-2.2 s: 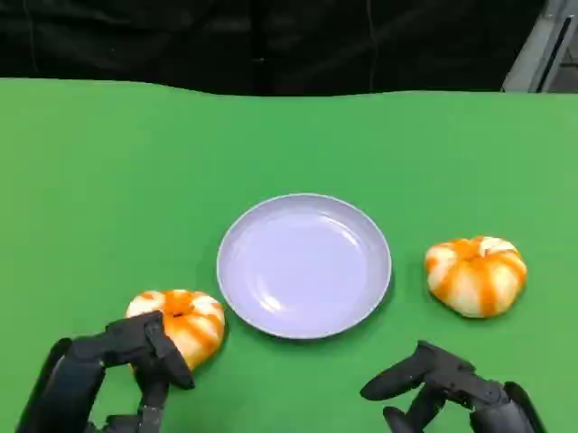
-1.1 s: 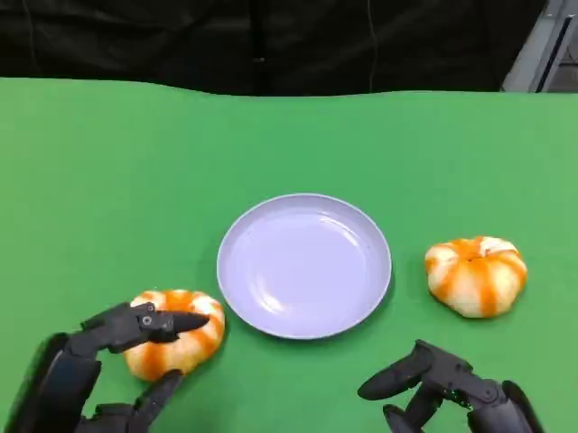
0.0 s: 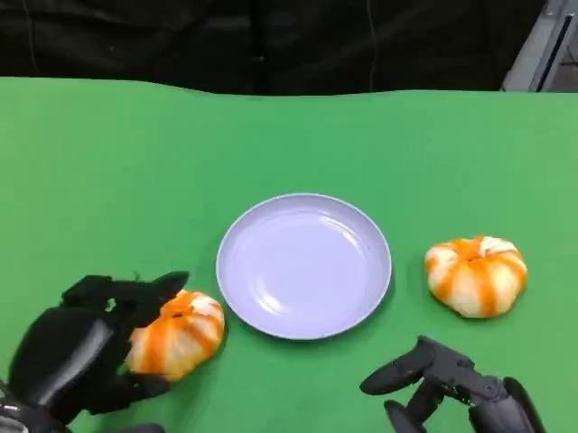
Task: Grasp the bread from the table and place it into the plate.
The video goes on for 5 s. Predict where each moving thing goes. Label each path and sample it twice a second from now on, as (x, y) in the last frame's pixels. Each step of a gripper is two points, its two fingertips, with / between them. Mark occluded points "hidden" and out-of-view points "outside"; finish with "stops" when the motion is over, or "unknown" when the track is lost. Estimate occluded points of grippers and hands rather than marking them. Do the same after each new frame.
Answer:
round orange striped bread: (175, 335) (175, 335) (175, 335) (175, 335) (176, 335) (179, 330) (187, 311) (183, 295) (181, 300) (231, 300) (282, 299)
left gripper: (168, 385)/(187, 275) (161, 396)/(183, 285) (161, 399)/(185, 288) (161, 394)/(185, 286) (166, 390)/(189, 287) (180, 380)/(198, 294) (190, 346)/(206, 287) (180, 327)/(206, 271) (182, 328)/(210, 272) (229, 328)/(259, 272) (277, 328)/(308, 272)
right gripper: (387, 403)/(361, 388) (386, 405)/(360, 390) (386, 405)/(360, 391) (385, 403)/(359, 388) (383, 399)/(357, 385) (380, 401)/(355, 386) (378, 401)/(352, 385) (375, 398)/(350, 382) (379, 400)/(353, 384) (384, 404)/(357, 387) (388, 408)/(361, 390)

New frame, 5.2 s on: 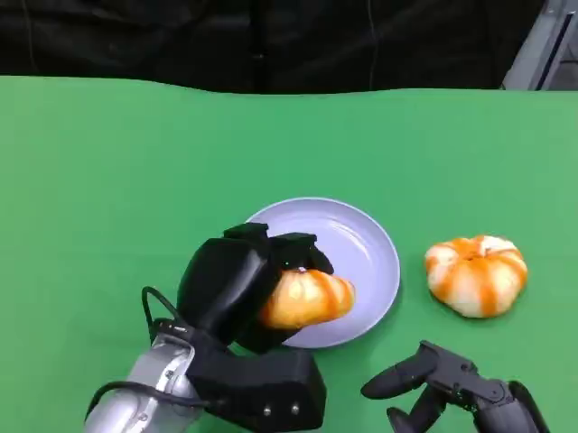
round orange striped bread: (305, 299) (292, 299) (279, 291) (273, 272) (293, 260) (312, 249) (310, 245) (292, 248) (286, 245) (274, 244) (275, 243)
left gripper: (299, 328)/(331, 272) (289, 331)/(309, 233) (275, 323)/(291, 203) (264, 301)/(283, 188) (277, 287)/(301, 180) (291, 273)/(318, 171) (292, 267)/(332, 184) (283, 267)/(337, 200) (280, 264)/(330, 185) (276, 262)/(325, 177) (275, 255)/(330, 171)
right gripper: (390, 410)/(362, 392) (381, 404)/(354, 387) (371, 398)/(345, 382) (362, 391)/(335, 377) (358, 391)/(332, 378) (355, 392)/(329, 379) stops

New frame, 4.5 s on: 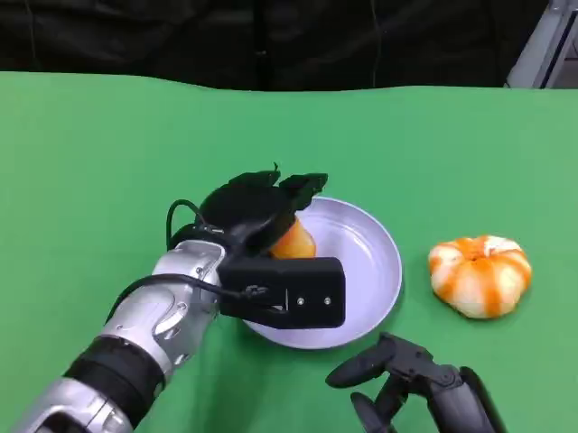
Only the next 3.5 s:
left gripper: (276, 262)/(325, 177) (275, 255)/(330, 171) (274, 252)/(326, 164) (279, 248)/(333, 166) (279, 245)/(331, 174) (271, 249)/(305, 205) (208, 308)/(237, 300) (179, 360)/(199, 364)
right gripper: (353, 394)/(327, 381) (353, 394)/(327, 381) (352, 393)/(326, 380) (352, 394)/(326, 381) (352, 395)/(326, 380) (354, 394)/(328, 379) (369, 388)/(343, 373) (396, 381)/(370, 368)

